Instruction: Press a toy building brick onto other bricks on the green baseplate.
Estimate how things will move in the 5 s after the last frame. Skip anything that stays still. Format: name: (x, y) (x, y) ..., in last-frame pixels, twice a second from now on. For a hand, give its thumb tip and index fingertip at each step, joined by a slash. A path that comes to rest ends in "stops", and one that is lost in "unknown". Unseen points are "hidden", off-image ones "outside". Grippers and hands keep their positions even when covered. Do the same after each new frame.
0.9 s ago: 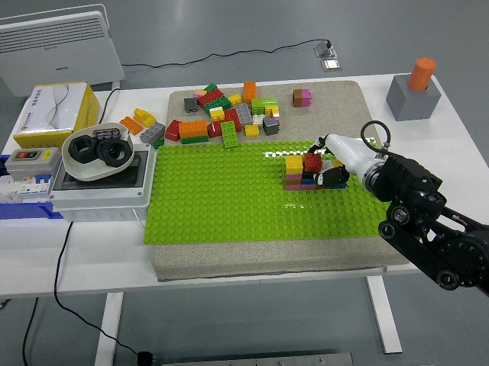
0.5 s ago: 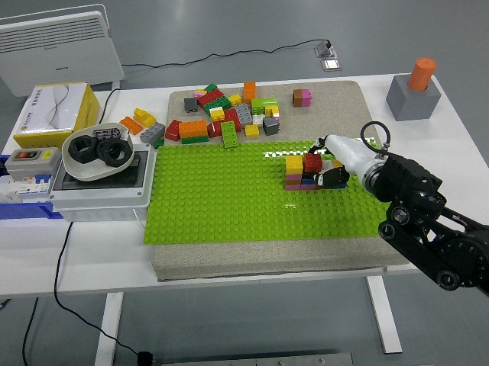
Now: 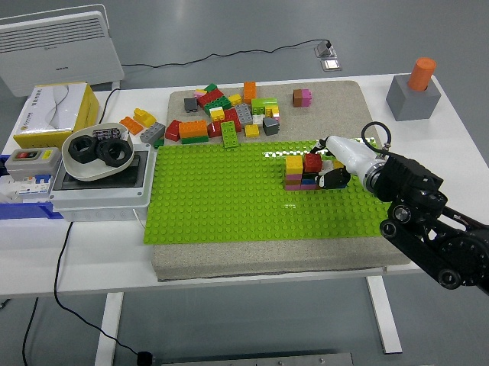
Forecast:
white and black robot hand: (314, 176)/(309, 153) (312, 171)/(313, 128) (301, 172)/(310, 132) (295, 177)/(313, 151) (295, 180)/(315, 156) (296, 181)/(315, 156) (294, 184)/(313, 159) (293, 186)/(311, 160) (294, 188)/(311, 161) (295, 184)/(312, 158) (293, 173)/(311, 149)

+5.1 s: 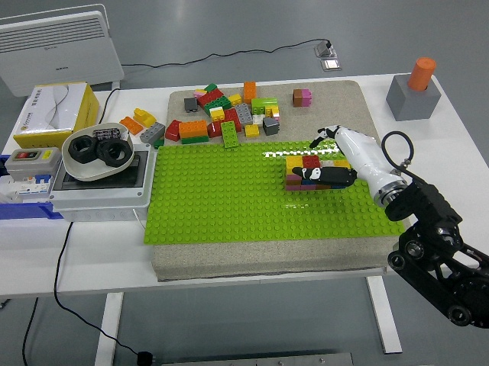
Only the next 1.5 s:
white and black robot hand: (293, 170)/(310, 147) (345, 133)/(364, 114) (374, 127)/(393, 108) (388, 121)/(409, 104)

